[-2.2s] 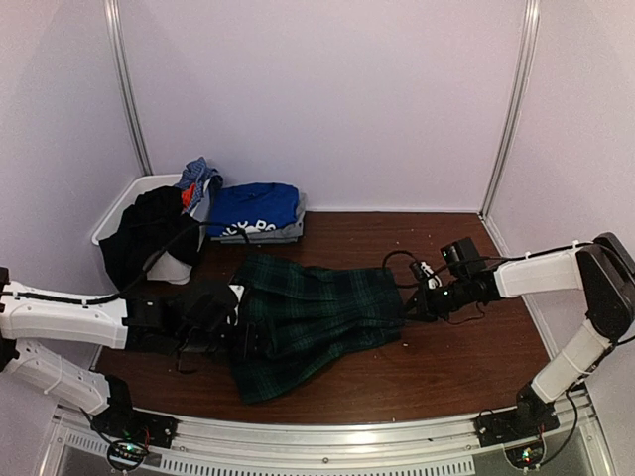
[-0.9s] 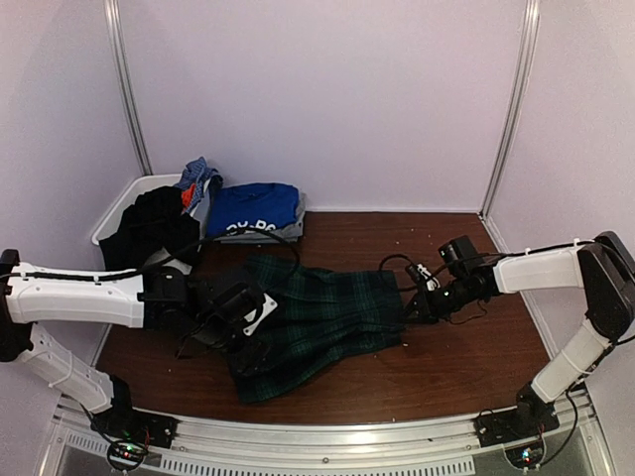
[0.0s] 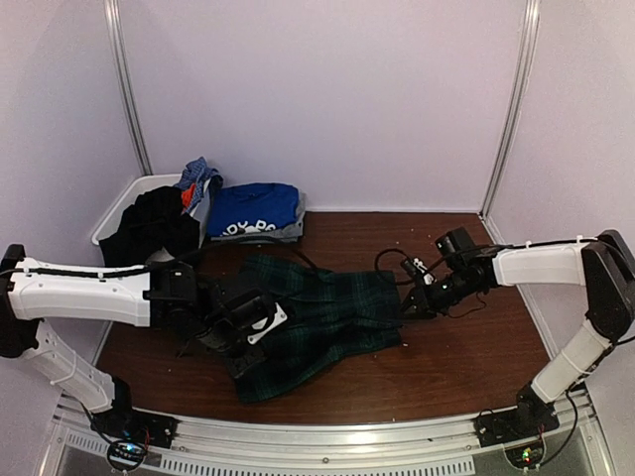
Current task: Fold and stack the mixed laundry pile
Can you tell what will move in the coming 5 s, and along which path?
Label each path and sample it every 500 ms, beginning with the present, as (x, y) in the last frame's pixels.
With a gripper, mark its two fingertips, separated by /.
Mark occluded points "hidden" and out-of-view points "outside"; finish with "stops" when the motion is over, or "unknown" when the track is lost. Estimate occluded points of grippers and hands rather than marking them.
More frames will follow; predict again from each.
dark green plaid skirt: (306, 320) (302, 329) (298, 332) (296, 332) (295, 332) (299, 332) (305, 331) stops
left gripper: (235, 378)/(245, 376) (224, 392)/(233, 389) (220, 402)/(230, 399) (267, 318)/(272, 309) (286, 310)/(289, 300) (311, 337)/(318, 328) (356, 352)/(372, 343) (359, 380)/(382, 378) (360, 379)/(381, 377) (357, 369)/(376, 365) (357, 365)/(373, 361)
right gripper: (398, 316)/(399, 310) (398, 335)/(397, 329) (397, 345)/(395, 338) (383, 290)/(373, 282) (368, 294)/(358, 284) (387, 317)/(378, 308) (427, 327)/(414, 317) (440, 327)/(428, 314) (431, 337)/(417, 319) (422, 337)/(410, 318) (416, 331)/(407, 316)

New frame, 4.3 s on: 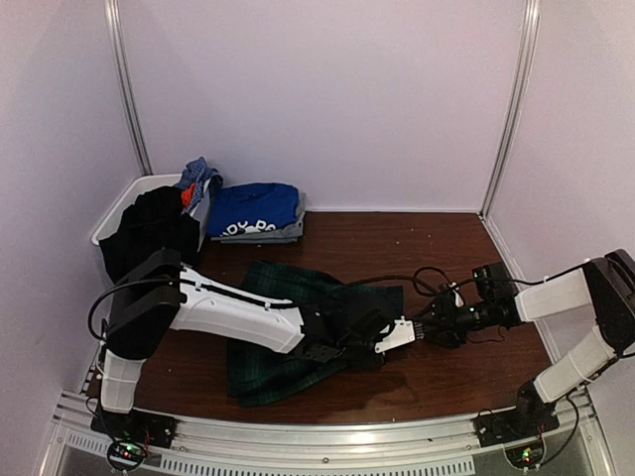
dark green plaid skirt: (303, 331) (305, 331) (308, 330) (329, 325) (358, 317) (370, 314) (373, 313) (365, 317) (358, 322) (355, 323) (353, 325)
left gripper: (357, 370)/(377, 367) (357, 367)/(374, 363) (357, 364)/(371, 359) (331, 337)/(338, 330) (300, 310)/(301, 300) (301, 311)/(301, 302) (313, 321)/(313, 313) (321, 322)/(321, 314) stops
right gripper: (425, 339)/(412, 319) (418, 334)/(409, 317) (412, 328)/(405, 315) (423, 314)/(419, 304) (441, 295)/(438, 288) (441, 282)/(438, 275) (431, 271)/(428, 264) (385, 281)/(381, 276) (343, 296)/(337, 291) (327, 304)/(321, 299) (322, 308)/(316, 302)

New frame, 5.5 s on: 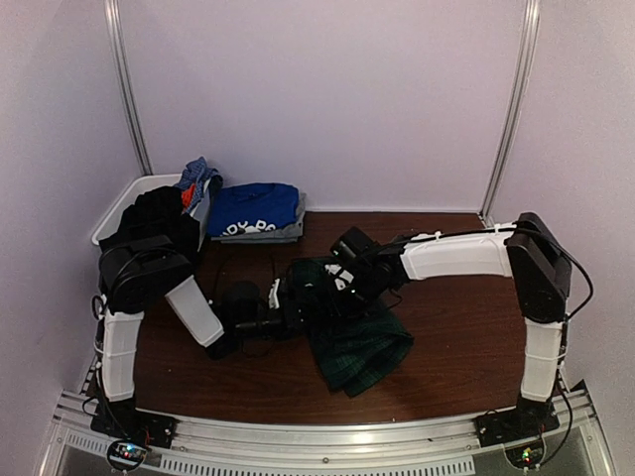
dark green plaid skirt: (350, 326) (348, 324) (352, 325) (349, 321) (347, 323) (347, 333) (353, 334) (363, 314) (365, 308) stops
left gripper: (316, 319)/(315, 310) (295, 320)/(293, 311) (322, 312)/(323, 303) (327, 331)/(331, 323) (314, 337)/(317, 329) (307, 298)/(309, 290) (292, 249)/(292, 241) (271, 310)/(271, 305) (274, 320)/(261, 306) (281, 318)/(261, 299) (288, 319)/(267, 300)
right gripper: (319, 311)/(315, 300) (314, 301)/(304, 289) (350, 322)/(344, 314) (370, 323)/(365, 316) (368, 328)/(363, 321) (355, 338)/(350, 331) (349, 302)/(344, 294) (359, 297)/(354, 289) (353, 320)/(347, 313) (346, 362)/(338, 354) (340, 376)/(333, 366)

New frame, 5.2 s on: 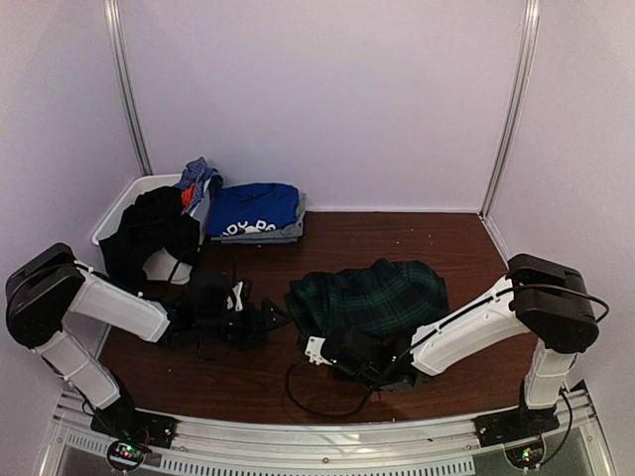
dark green plaid skirt: (367, 302) (368, 301) (363, 304) (361, 306) (360, 308) (353, 309) (353, 309) (352, 309) (349, 304) (345, 299) (338, 275)
left gripper: (291, 319)/(270, 300) (308, 314)/(288, 296) (321, 316)/(304, 294) (330, 316)/(323, 301) (318, 325)/(318, 315) (313, 324)/(313, 317) (313, 322)/(313, 315) (313, 320)/(313, 313) (313, 313)/(313, 306) (313, 306)/(314, 298) (309, 286)/(312, 278)
right gripper: (338, 376)/(331, 366) (345, 374)/(338, 365) (337, 372)/(332, 363) (332, 375)/(326, 366) (347, 355)/(341, 344) (406, 309)/(401, 290) (405, 313)/(401, 294) (403, 315)/(400, 297) (391, 310)/(389, 296) (380, 305)/(379, 294) (372, 278)/(371, 270)

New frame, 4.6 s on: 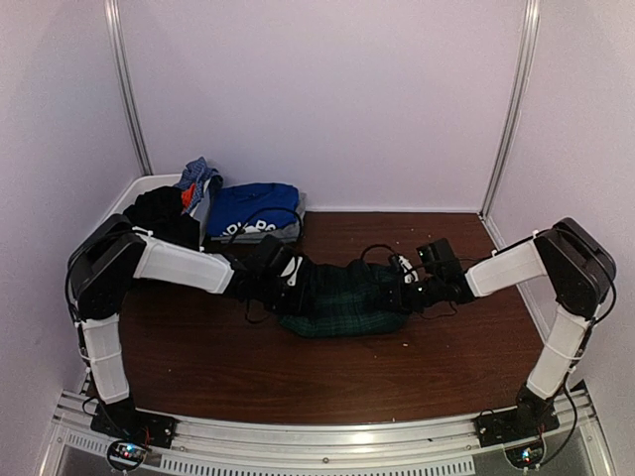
dark green plaid skirt: (344, 297) (335, 265) (297, 191) (271, 170) (265, 183) (267, 193) (265, 194) (259, 200) stops
left gripper: (313, 304)/(315, 297) (307, 278)/(310, 270) (272, 210)/(274, 202) (248, 189)/(250, 181) (247, 202)/(249, 194) (248, 211)/(250, 203) (243, 208)/(245, 200) (231, 199)/(236, 187) (227, 179)/(235, 163) (231, 183)/(239, 167) (237, 204)/(243, 190)
right gripper: (378, 303)/(377, 294) (369, 268)/(368, 260) (334, 200)/(334, 192) (307, 188)/(307, 181) (297, 206)/(297, 198) (297, 213)/(297, 205) (296, 213)/(296, 205) (312, 203)/(307, 189) (324, 194)/(316, 177) (332, 197)/(323, 179) (339, 199)/(329, 181)

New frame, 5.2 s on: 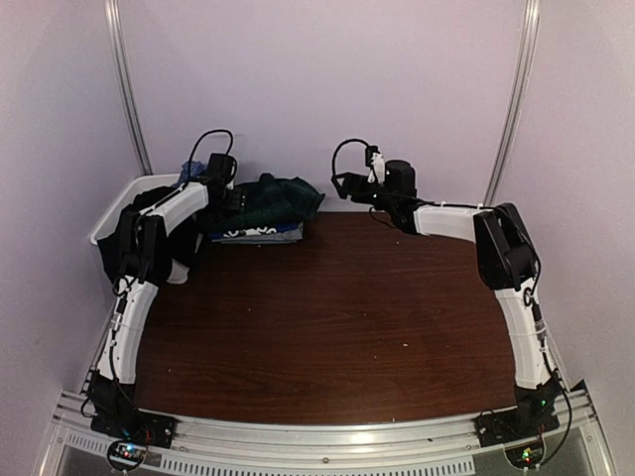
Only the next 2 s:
left gripper: (239, 209)/(245, 196) (244, 180)/(251, 161) (251, 167)/(260, 143) (240, 236)/(249, 213) (231, 289)/(240, 266)
right gripper: (341, 196)/(331, 178) (343, 194)/(331, 176) (374, 185)/(358, 163) (404, 237)/(385, 217) (423, 277)/(402, 258)

